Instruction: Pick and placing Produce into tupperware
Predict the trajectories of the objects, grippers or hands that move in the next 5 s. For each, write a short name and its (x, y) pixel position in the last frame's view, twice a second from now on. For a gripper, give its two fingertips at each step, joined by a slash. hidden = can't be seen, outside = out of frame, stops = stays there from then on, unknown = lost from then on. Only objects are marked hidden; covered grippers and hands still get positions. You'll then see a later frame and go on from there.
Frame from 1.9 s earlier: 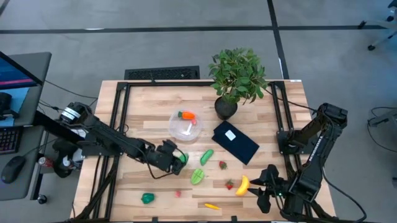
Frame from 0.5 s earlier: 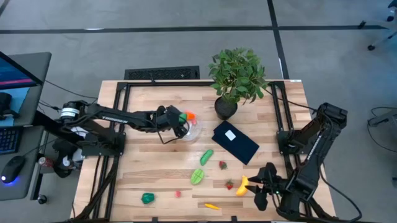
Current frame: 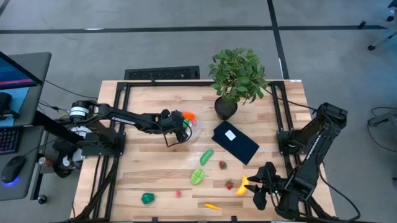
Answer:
robot's left gripper: (180, 122)/(185, 128) (180, 120)/(185, 126) (180, 120)/(185, 126) (179, 120)/(185, 127) (187, 121)/(193, 129) (196, 138)/(198, 147) (190, 149)/(191, 158) (164, 143)/(162, 155) (153, 128)/(152, 140) (148, 123)/(148, 135) (145, 125)/(146, 137)
robot's right gripper: (245, 186)/(247, 180) (245, 186)/(247, 179) (245, 186)/(247, 179) (245, 186)/(247, 180) (248, 189)/(250, 182) (252, 200)/(254, 193) (243, 193)/(247, 189) (240, 181)/(245, 179) (210, 171)/(212, 170) (200, 163)/(203, 162) (223, 173)/(226, 173)

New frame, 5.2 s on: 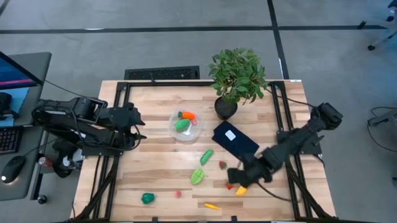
robot's left gripper: (145, 125)/(146, 137) (146, 120)/(147, 133) (145, 119)/(147, 131) stops
robot's right gripper: (241, 182)/(243, 182) (241, 185)/(252, 186) (241, 185)/(254, 186) (240, 185)/(253, 185) (241, 183)/(252, 183) (241, 184)/(253, 183) (240, 186)/(251, 186) (239, 188)/(250, 187) (240, 189)/(248, 188) stops

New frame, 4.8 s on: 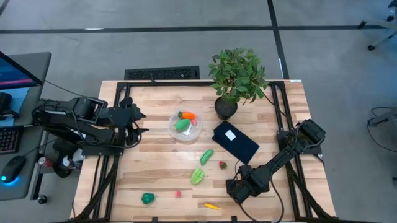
yellow toy banana: hidden hidden (228, 172) (216, 159) (204, 140) (194, 134) (186, 134) (188, 129) stops
robot's right gripper: (240, 188)/(246, 188) (239, 183)/(245, 183) (225, 169)/(231, 169) (212, 158)/(216, 157) (198, 137)/(203, 135) (194, 127)/(199, 126) (183, 132)/(187, 131) (185, 122)/(189, 121) (187, 124)/(192, 122) (187, 124)/(193, 122) (186, 128)/(192, 126)

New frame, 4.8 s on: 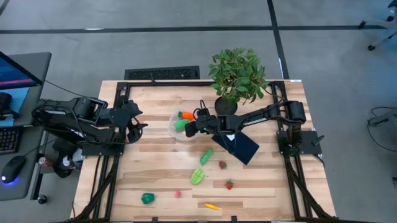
robot's left gripper: (143, 113)/(147, 124) (144, 113)/(148, 124) (149, 116)/(153, 127) (149, 143)/(150, 153) (149, 167)/(146, 179) (145, 186)/(143, 199) (146, 192)/(145, 204) (147, 192)/(147, 204) (149, 190)/(149, 202) stops
robot's right gripper: (187, 125)/(193, 122) (185, 132)/(191, 129) (194, 140)/(199, 135) (209, 161)/(213, 154) (224, 176)/(229, 169) (239, 178)/(244, 170) (243, 177)/(248, 170) (244, 178)/(249, 170) (244, 177)/(249, 169) stops

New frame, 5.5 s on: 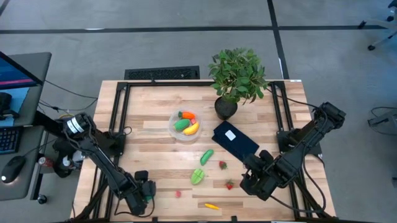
robot's left gripper: (148, 190)/(147, 202) (148, 190)/(148, 202) (149, 192)/(149, 202) (157, 184)/(156, 195) (168, 166)/(167, 176) (171, 161)/(170, 171) (174, 151)/(175, 161) (178, 126)/(180, 136) (185, 118)/(187, 127) (190, 111)/(194, 120) (192, 114)/(194, 123)

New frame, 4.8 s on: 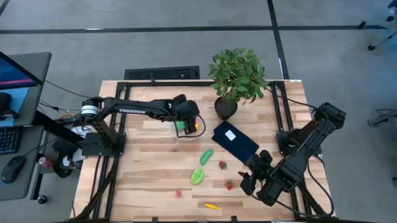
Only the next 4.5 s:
robot's left gripper: (192, 110)/(195, 119) (192, 114)/(194, 123) (190, 114)/(193, 123) (181, 122)/(183, 131) (172, 128)/(174, 139) (157, 131)/(160, 142) (143, 117)/(148, 129) (138, 109)/(143, 120) stops
robot's right gripper: (239, 172)/(244, 165) (238, 172)/(243, 165) (238, 171)/(243, 163) (238, 171)/(243, 164) (238, 173)/(243, 165) (231, 184)/(237, 178) (227, 185)/(233, 181) (227, 184)/(234, 180) (227, 185)/(233, 181) (226, 187)/(232, 183)

